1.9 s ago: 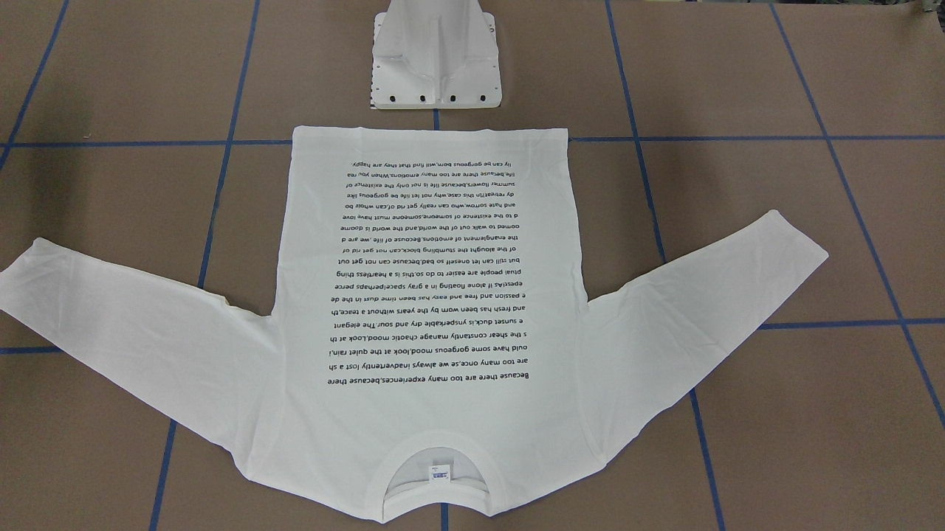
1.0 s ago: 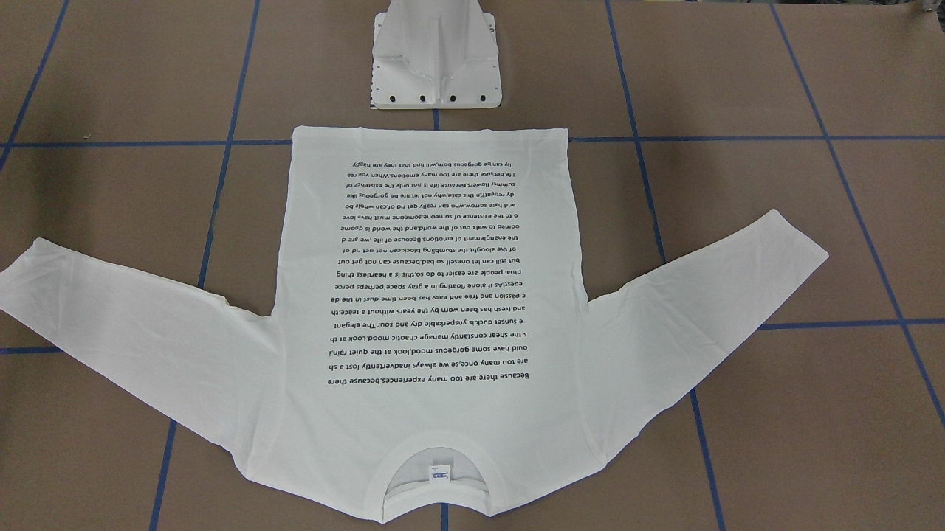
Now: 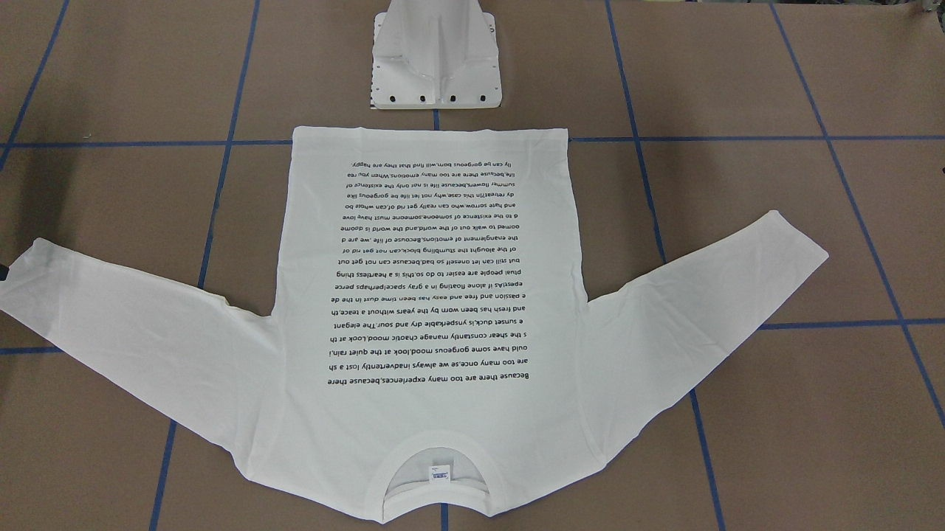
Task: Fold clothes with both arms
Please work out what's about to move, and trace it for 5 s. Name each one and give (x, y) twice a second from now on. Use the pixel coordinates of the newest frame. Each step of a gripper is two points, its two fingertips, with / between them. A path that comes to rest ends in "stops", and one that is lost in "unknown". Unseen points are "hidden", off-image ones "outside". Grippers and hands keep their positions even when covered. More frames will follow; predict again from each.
white printed long-sleeve shirt: (424, 324) (424, 324) (424, 324) (424, 324) (425, 325) (433, 326) (440, 327) (448, 327) (456, 325) (463, 323) (465, 323)
robot's right gripper: (7, 278)/outside (2, 288)/outside (3, 298)/outside (2, 299)/outside outside (42, 288)/(40, 288) (205, 304)/(204, 303) (422, 352)/(421, 351) (552, 296)/(550, 295) (564, 281)/(563, 281) (570, 285)/(569, 285)

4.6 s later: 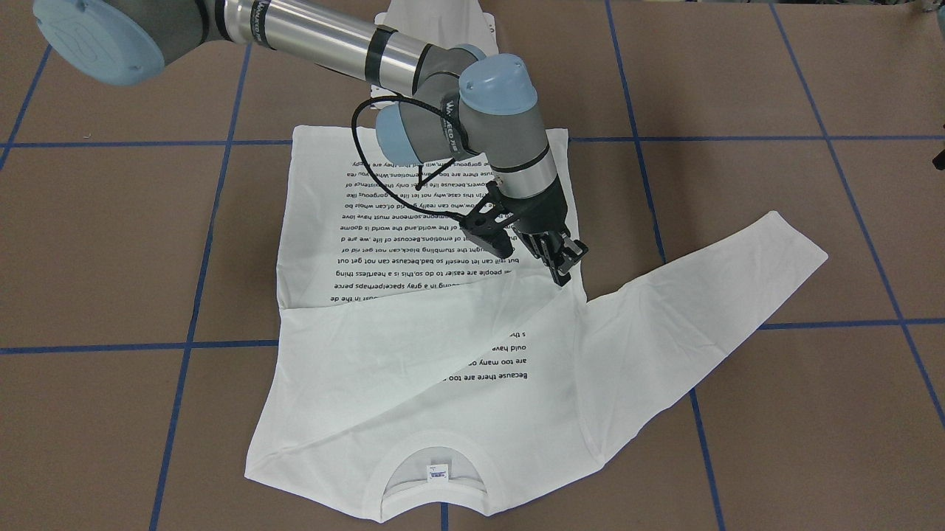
robot's left gripper: outside/(936, 168) outside/(934, 168) outside/(933, 169) outside/(902, 179) (905, 217)/(865, 208) (876, 243)/(839, 236) (854, 259)/(825, 252) (839, 262)/(814, 257) (832, 261)/(809, 256) (827, 260)/(811, 256) (813, 259)/(812, 258)
robot's right gripper: (564, 282)/(562, 281) (572, 288)/(571, 287) (580, 302)/(572, 297) (600, 322)/(569, 301) (535, 321)/(500, 292) (401, 308)/(368, 280) (332, 301)/(299, 274) (323, 302)/(292, 275) stops

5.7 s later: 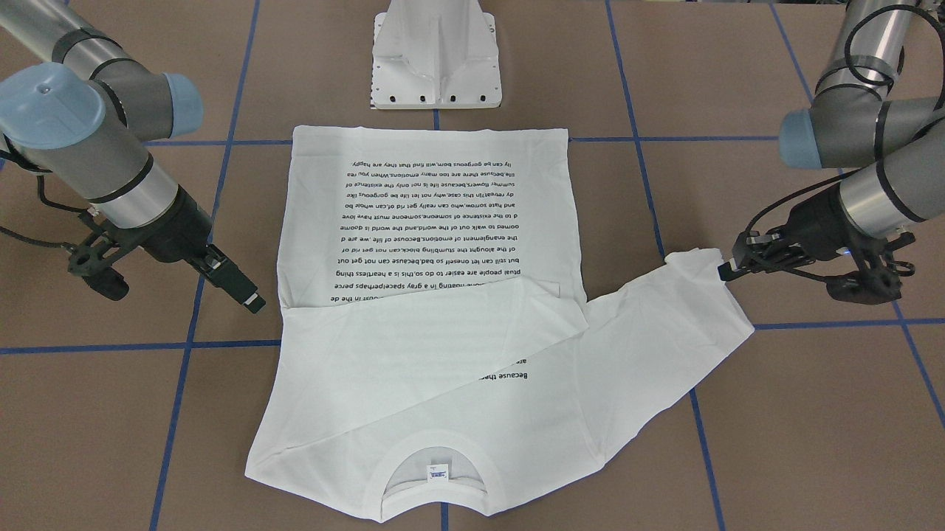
white printed long-sleeve shirt: (458, 324) (446, 324) (434, 324) stops
robot's left gripper: (720, 276)/(719, 276) (568, 268)/(567, 268) (369, 264)/(368, 264) (298, 263)/(297, 263) (287, 263)/(287, 263) (279, 267)/(268, 266) (289, 260)/(236, 253) (336, 239)/(289, 229) (432, 233)/(394, 220) (453, 232)/(416, 219) (455, 235)/(418, 223)
robot's right gripper: (259, 307)/(227, 281) (219, 309)/(185, 285) (167, 313)/(130, 291) (107, 315)/(66, 296) (100, 321)/(58, 303) (99, 322)/(57, 303) (114, 316)/(74, 296) (240, 261)/(207, 240) (313, 180)/(281, 162) (320, 156)/(293, 136) (320, 148)/(296, 128)

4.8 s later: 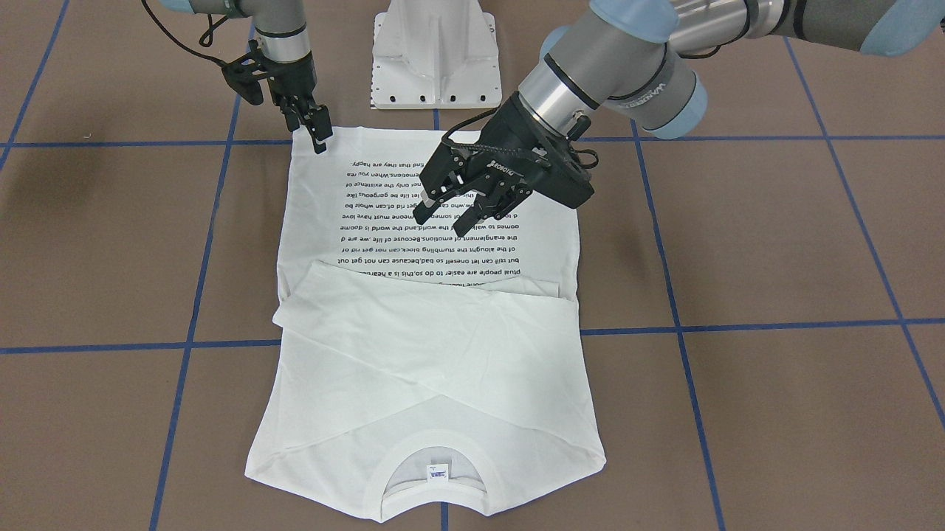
robot's left gripper: (454, 234)/(417, 222) (458, 237)/(421, 225) (462, 239)/(425, 228) (463, 240)/(426, 228) (469, 241)/(433, 229) (470, 237)/(434, 225) (512, 208)/(480, 199) (566, 164)/(537, 164) (582, 145)/(555, 150) (571, 132)/(547, 137) (570, 132)/(548, 138)
robot's right gripper: (321, 152)/(295, 131) (319, 144)/(298, 126) (311, 143)/(293, 126) (312, 138)/(296, 124) (310, 133)/(302, 125) (308, 125)/(308, 125) (309, 117)/(309, 117) stops

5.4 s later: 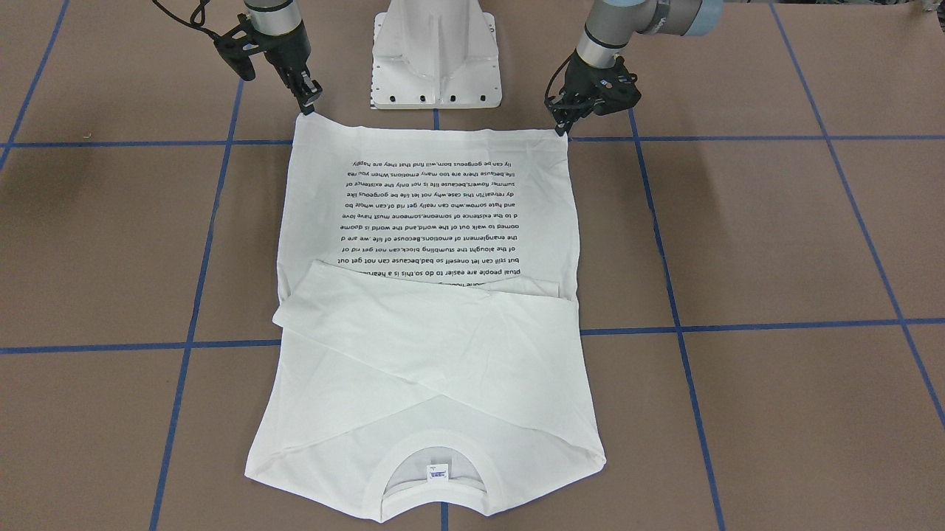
white printed long-sleeve shirt: (428, 324) (429, 314) (430, 303) (431, 293) (432, 306) (433, 323) (434, 335) (435, 347) (436, 355) stops
robot's left gripper: (561, 135)/(555, 136) (552, 124)/(551, 125) (538, 86)/(537, 86) (534, 74)/(533, 74) (539, 112)/(539, 112) (569, 192)/(568, 193) (592, 269)/(591, 269) (611, 324)/(611, 325) (617, 361)/(616, 362) (617, 377)/(616, 377) (616, 387)/(615, 387)
robot's right gripper: (309, 113)/(309, 113) (306, 113)/(306, 113) (297, 102)/(297, 102) (293, 96)/(293, 95) (291, 138)/(290, 137) (269, 198)/(269, 198) (261, 269)/(260, 269) (252, 339)/(252, 339) (246, 395)/(245, 395) (258, 413)/(257, 413) (260, 416)/(260, 416)

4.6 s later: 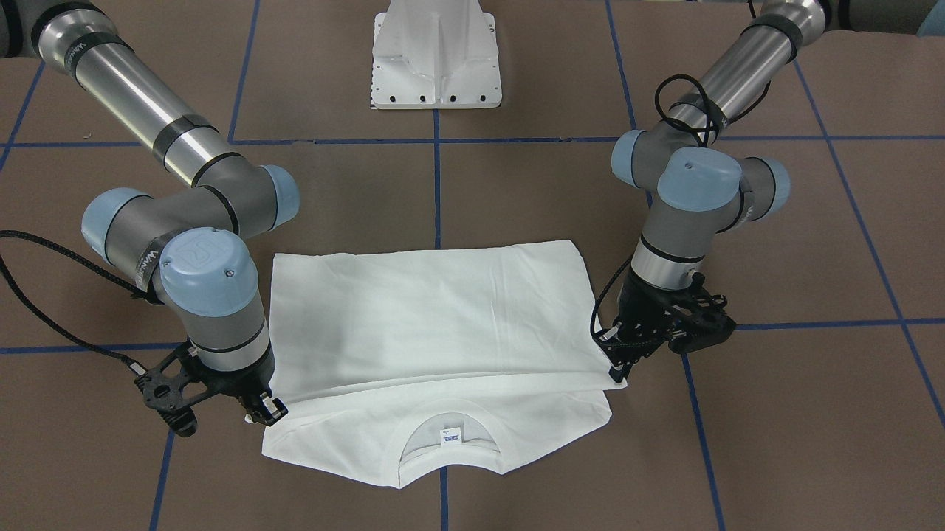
white printed long-sleeve shirt: (436, 357) (436, 357) (436, 357) (436, 357) (436, 357) (436, 357) (436, 357) (429, 348) (394, 302) (372, 238) (356, 184)
robot's left gripper: (617, 379)/(616, 380) (615, 388)/(614, 389) (619, 391)/(610, 394) (631, 395)/(609, 400) (633, 393)/(611, 399) (635, 393)/(613, 399) (636, 393)/(614, 399) (633, 392)/(611, 398) (616, 371)/(594, 374) (602, 320)/(581, 320) (564, 269)/(540, 264)
robot's right gripper: (259, 415)/(259, 415) (262, 415)/(262, 415) (273, 420)/(270, 416) (283, 400)/(254, 373) (279, 306)/(250, 276) (297, 278)/(270, 250) (292, 272)/(282, 261) (286, 251)/(285, 250) (298, 150)/(297, 149) (319, 69)/(318, 68) (318, 38)/(316, 36)

